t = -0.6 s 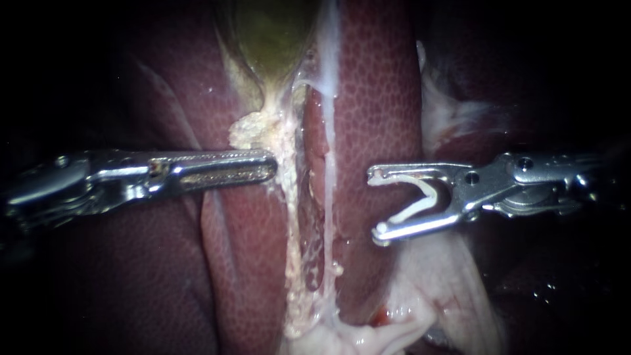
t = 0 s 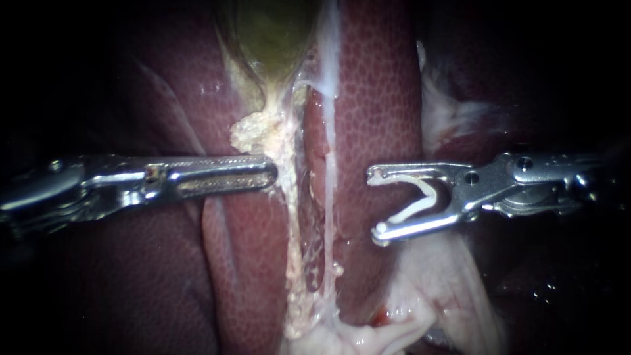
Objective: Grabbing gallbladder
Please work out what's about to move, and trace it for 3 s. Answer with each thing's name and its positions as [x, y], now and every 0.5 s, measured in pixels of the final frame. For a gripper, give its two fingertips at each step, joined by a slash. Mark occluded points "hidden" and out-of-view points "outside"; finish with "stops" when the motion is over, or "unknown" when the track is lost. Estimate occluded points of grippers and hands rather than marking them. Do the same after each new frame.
left gripper: [273, 166]/[276, 176] [241, 146]/[251, 180] [220, 130]/[234, 180] [242, 127]/[251, 159] [264, 125]/[268, 137] [261, 122]/[264, 131] [237, 113]/[240, 122]

